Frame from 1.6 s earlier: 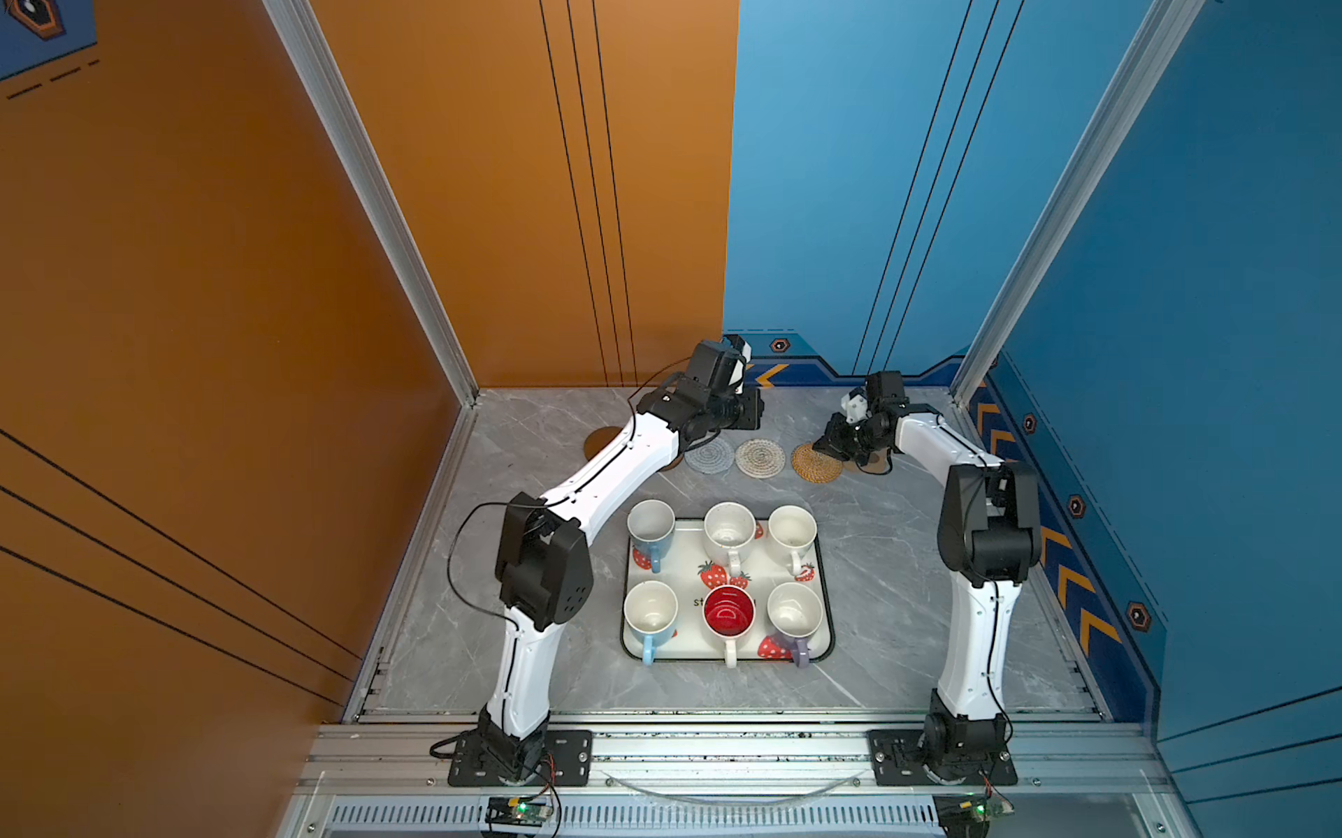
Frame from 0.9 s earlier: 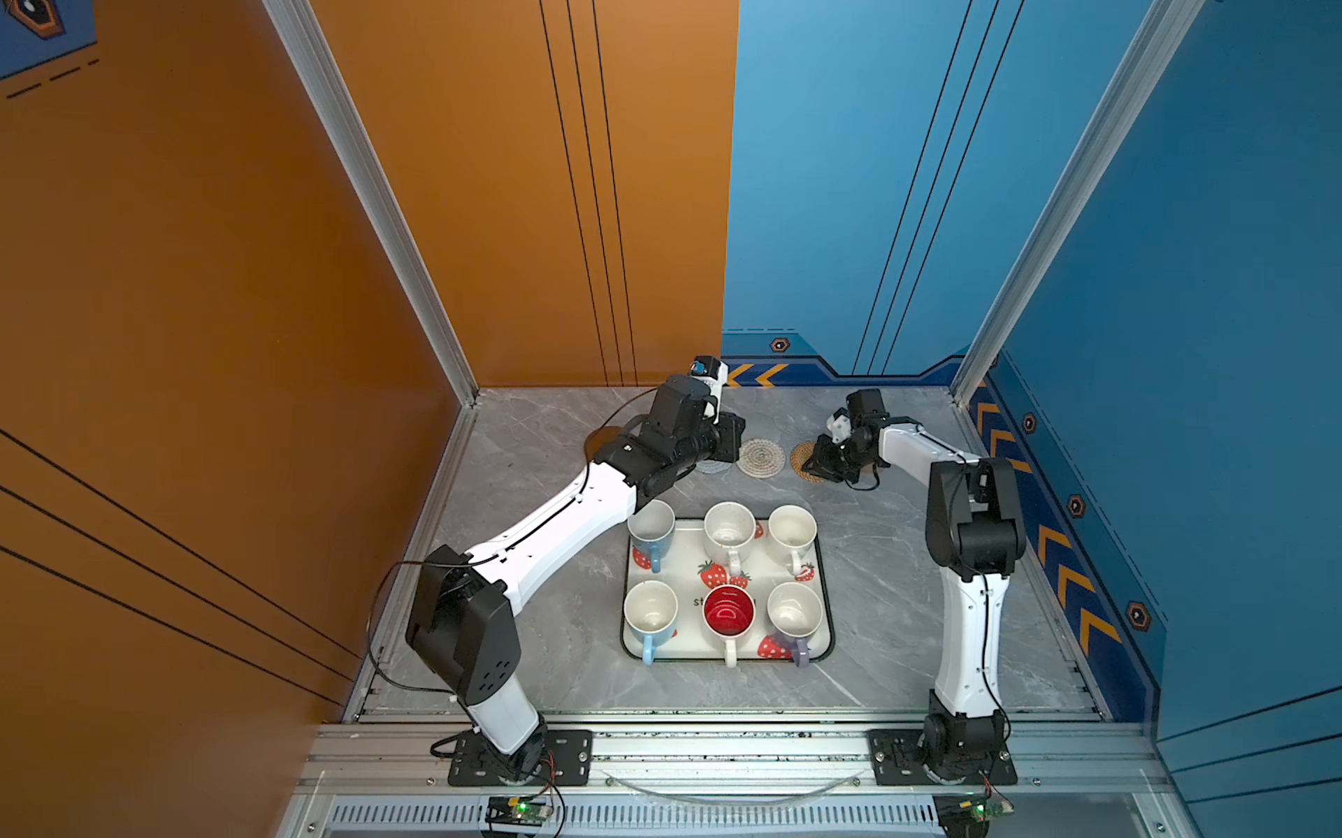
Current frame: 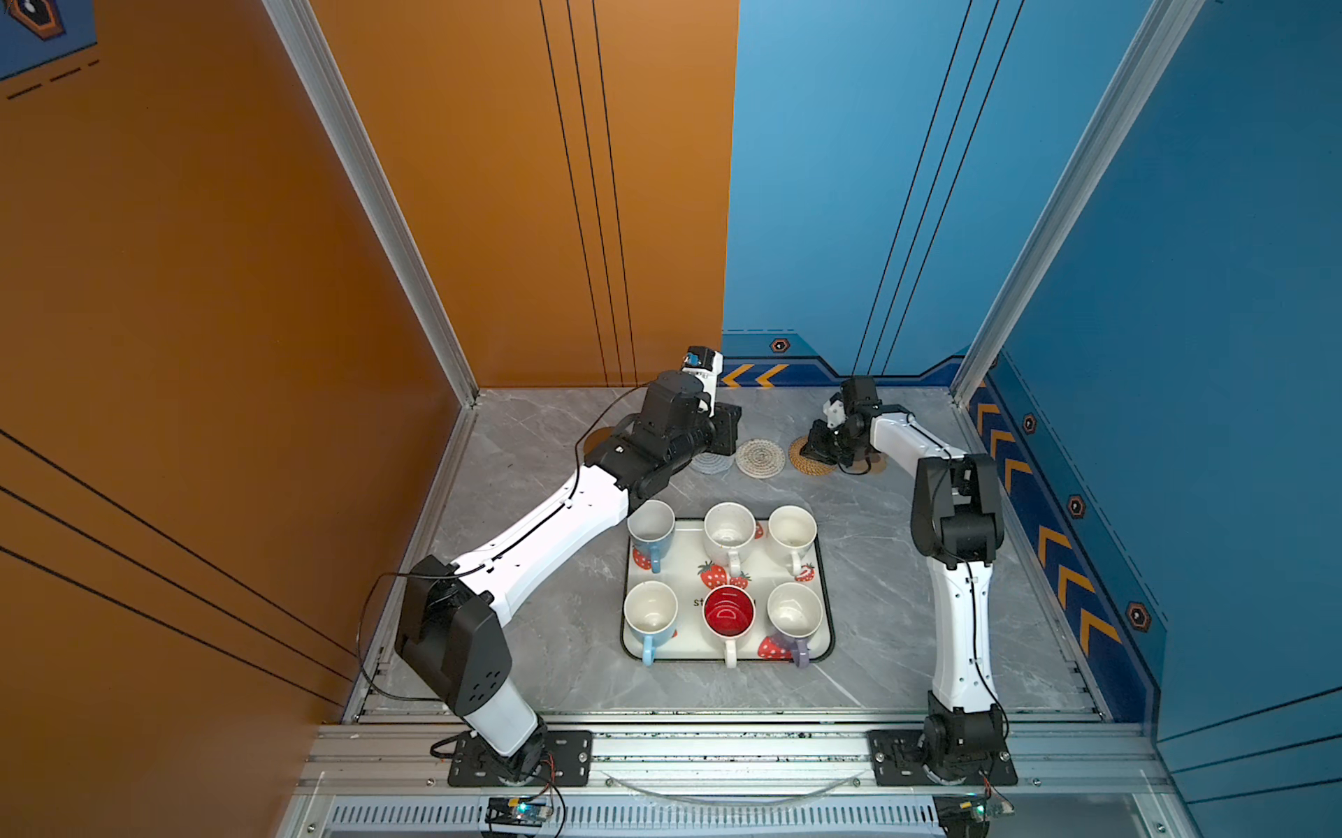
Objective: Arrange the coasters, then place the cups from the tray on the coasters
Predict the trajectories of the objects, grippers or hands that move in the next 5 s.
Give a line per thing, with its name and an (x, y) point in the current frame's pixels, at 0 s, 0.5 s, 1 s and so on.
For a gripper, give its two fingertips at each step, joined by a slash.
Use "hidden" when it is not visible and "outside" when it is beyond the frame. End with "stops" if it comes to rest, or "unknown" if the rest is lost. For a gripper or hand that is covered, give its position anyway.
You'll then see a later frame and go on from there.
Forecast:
robot's left gripper: (731, 410)/(742, 412) (721, 415)/(732, 417) (707, 418)/(719, 420) (704, 417)/(717, 419) (702, 416)/(716, 418) (693, 418)/(709, 420) (668, 429)/(687, 432) (653, 427)/(677, 431) (657, 429)/(682, 434) stops
robot's right gripper: (803, 452)/(807, 454) (790, 435)/(793, 436) (763, 453)/(766, 455) (761, 460)/(764, 462) (759, 457)/(762, 458) (763, 435)/(766, 436) (815, 397)/(823, 400) (829, 401)/(841, 406) (849, 404)/(861, 412) stops

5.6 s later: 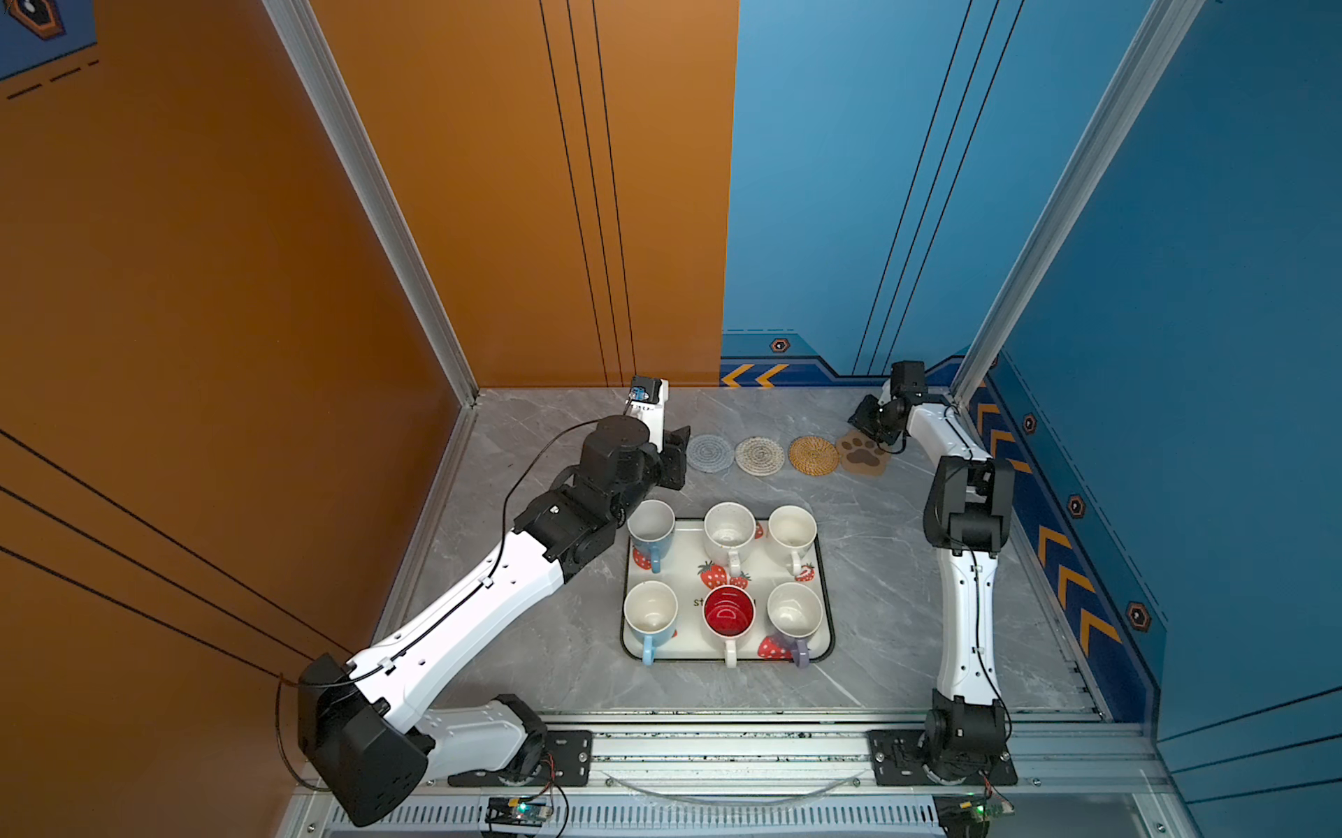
robot's left gripper: (664, 426)/(690, 431) (661, 424)/(687, 430) (661, 423)/(688, 429) (651, 409)/(681, 417) (642, 476)/(673, 486) (629, 496)/(662, 508) (620, 495)/(659, 508) (615, 495)/(657, 508) stops
robot's right gripper: (852, 421)/(862, 428) (856, 426)/(867, 433) (871, 414)/(883, 422) (855, 384)/(876, 393) (818, 458)/(851, 456) (801, 522)/(838, 515) (795, 566)/(835, 558) (784, 569)/(819, 564) (782, 565)/(812, 563) (784, 567)/(806, 565) (793, 564)/(798, 564)

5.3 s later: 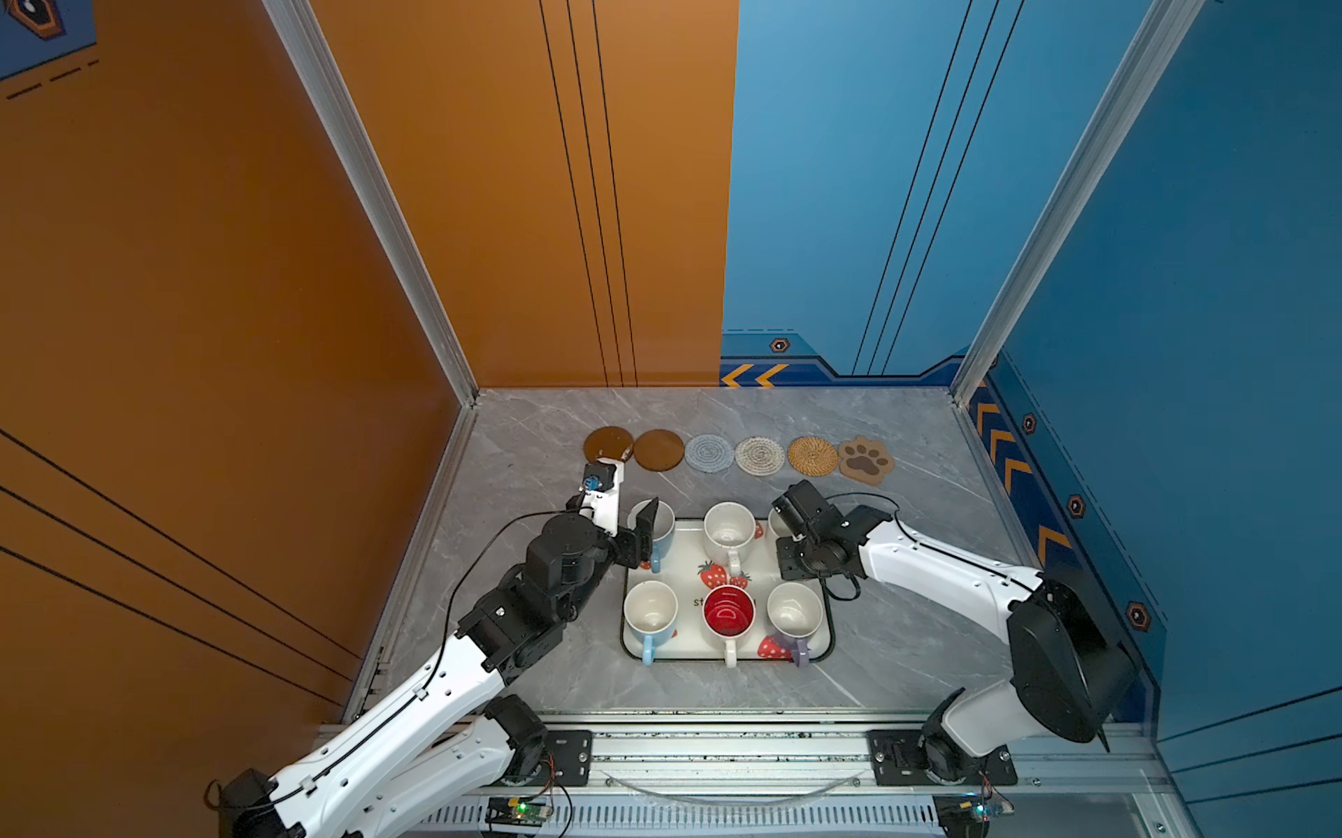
white mug: (791, 534) (794, 526) (801, 509) (833, 462) (862, 432) (871, 432) stops
robot's right gripper: (792, 562)/(797, 562) (795, 555)/(801, 554) (805, 539)/(810, 538) (839, 492)/(845, 492) (862, 460)/(868, 460) stops

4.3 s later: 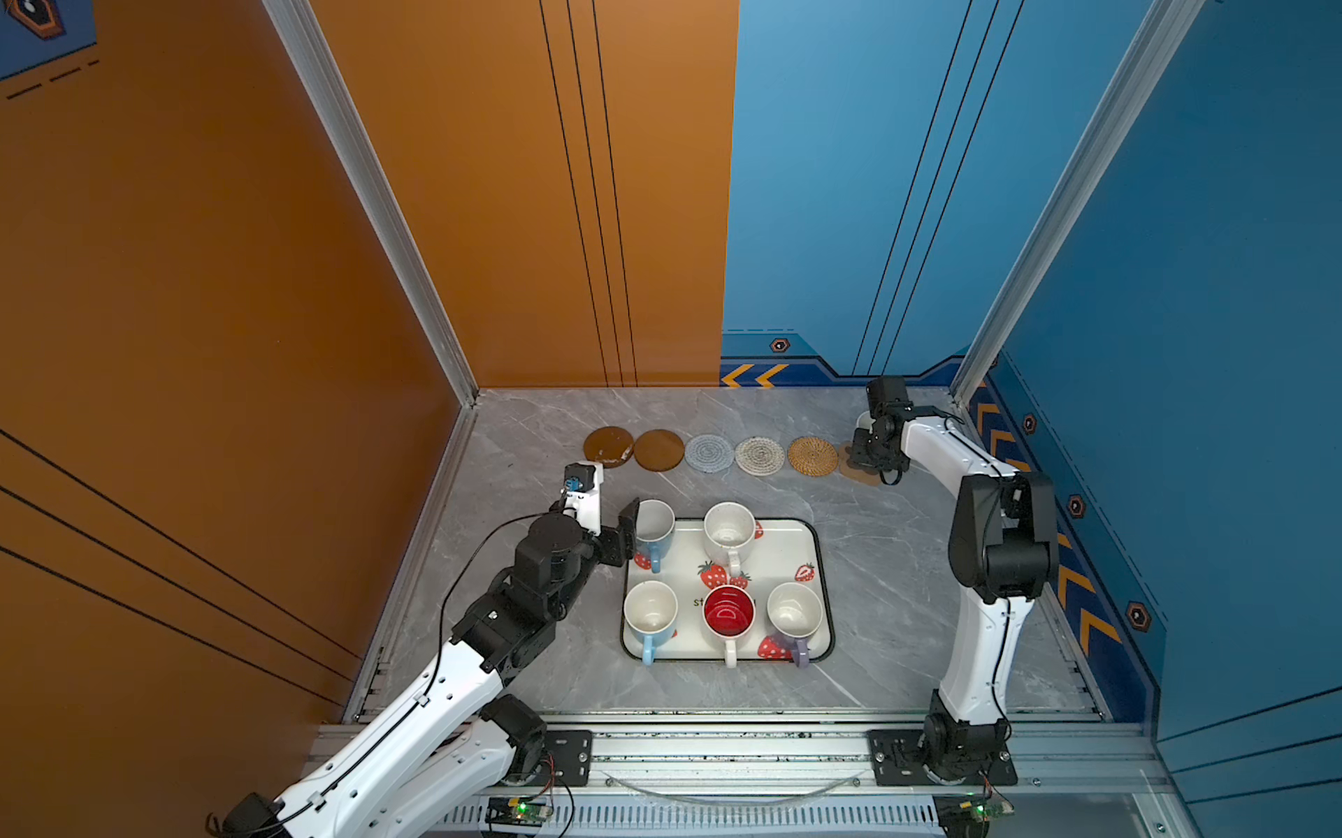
robot's left gripper: (593, 493)/(637, 501) (593, 493)/(637, 501) (592, 493)/(635, 500) (589, 492)/(633, 500) (584, 495)/(628, 503) (593, 503)/(634, 508) (597, 507)/(639, 510) (613, 522)/(655, 528) (625, 540)/(667, 545) (631, 544)/(672, 549) (635, 550)/(674, 555)
robot's right gripper: (869, 459)/(874, 460) (868, 459)/(873, 460) (867, 458)/(874, 460) (860, 456)/(882, 461) (879, 434)/(914, 444) (801, 424)/(840, 428) (774, 454)/(812, 458) (810, 460)/(845, 470) stops

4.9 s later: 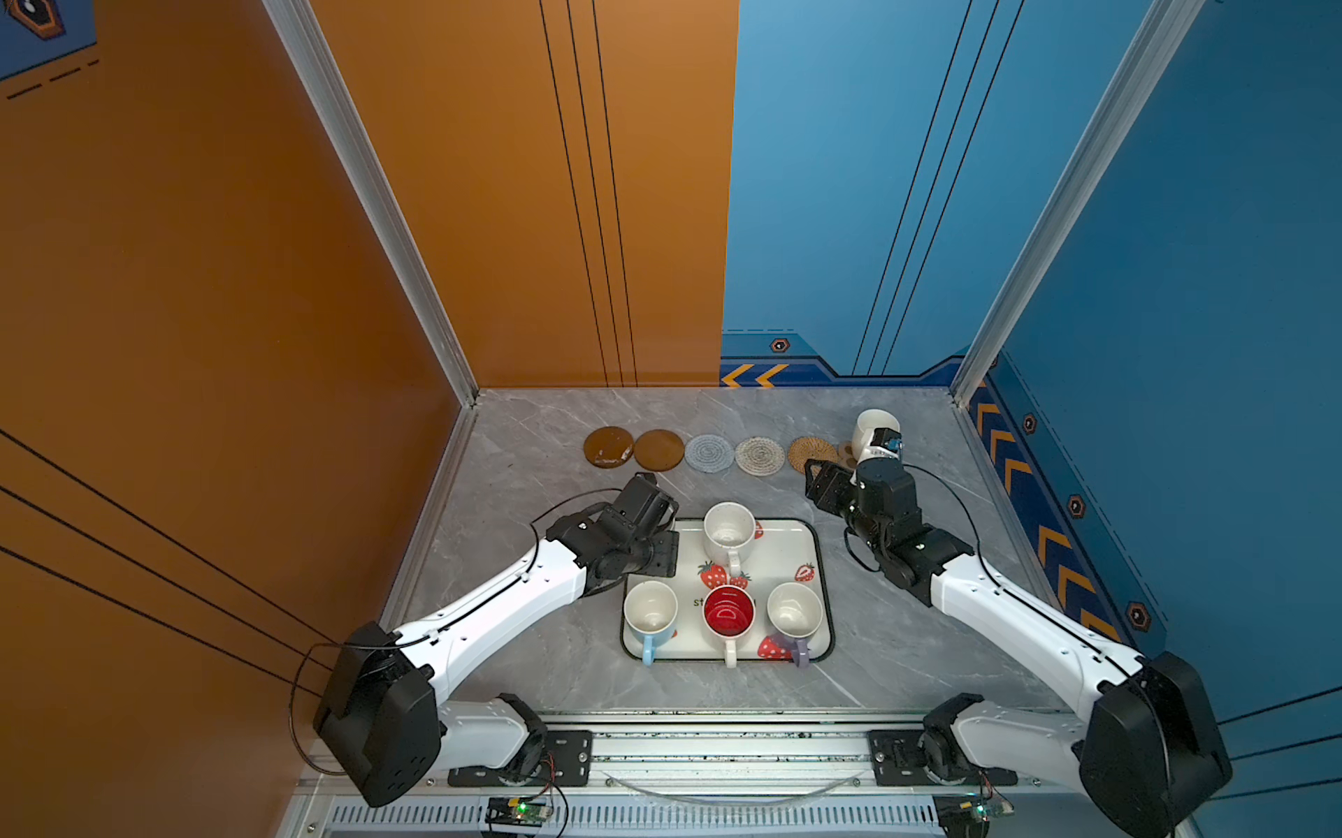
tall light blue mug: (652, 532) hidden hidden hidden hidden hidden hidden (648, 494) (628, 470) (609, 440) (610, 425)
robot's left gripper: (635, 548)/(674, 553) (637, 553)/(674, 557) (638, 550)/(672, 553) (640, 553)/(667, 556) (644, 555)/(663, 556) (649, 554)/(657, 555) (652, 551)/(660, 552) (642, 532)/(651, 533) (616, 497)/(625, 496) (603, 475)/(611, 474) (608, 448)/(615, 447)

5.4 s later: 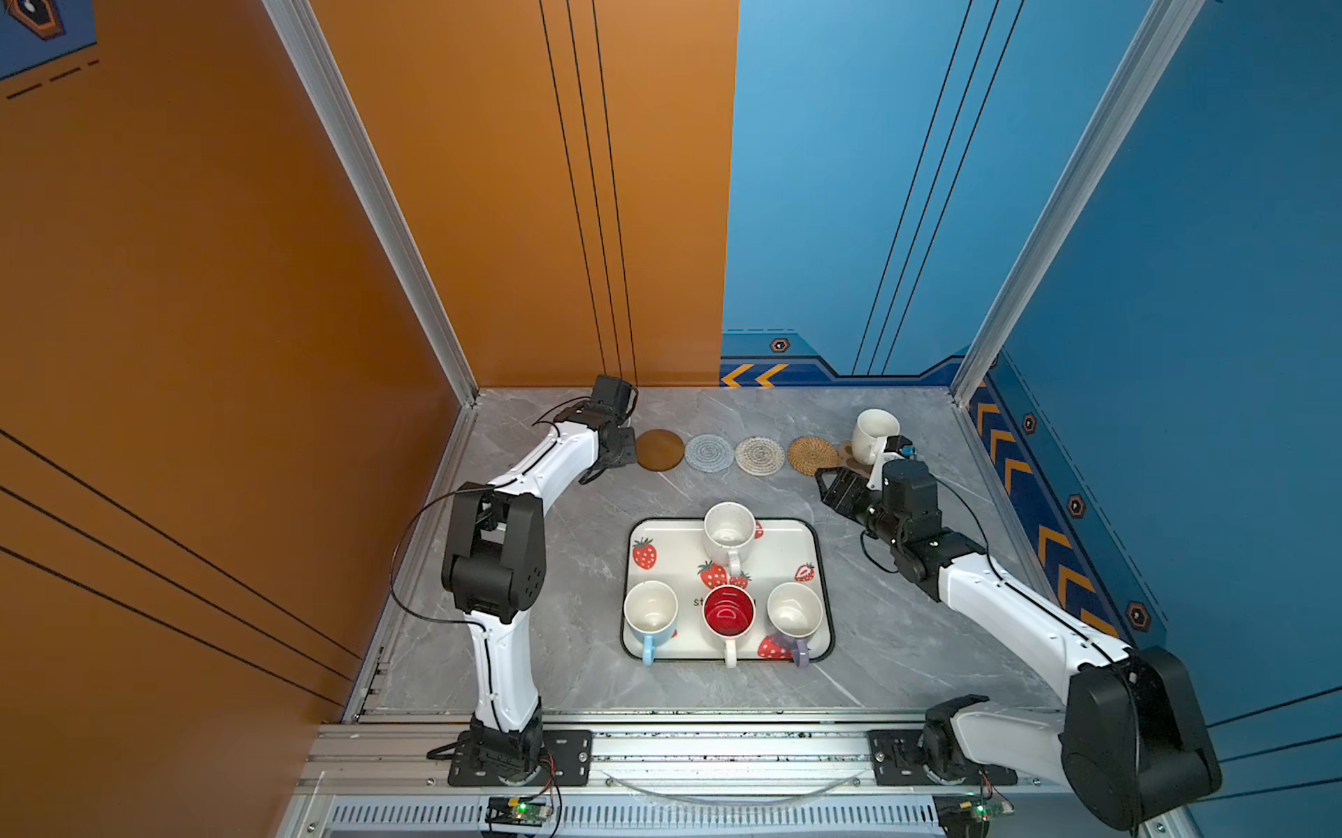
robot's left gripper: (608, 454)/(616, 454) (605, 442)/(612, 442) (602, 447)/(609, 446) (602, 448)/(609, 447) (602, 448)/(609, 447) (602, 447)/(610, 446) (601, 445)/(613, 443) (599, 443)/(620, 440) (606, 430)/(634, 427) (622, 418)/(657, 417) (650, 444)/(690, 449)
robot's right gripper: (820, 473)/(845, 487) (819, 473)/(844, 486) (818, 474)/(843, 487) (816, 476)/(841, 489) (815, 476)/(841, 490) (815, 476)/(840, 490) (815, 477)/(840, 490) (813, 477)/(838, 490) (815, 473)/(839, 486) (808, 475)/(833, 487) (790, 473)/(816, 483)

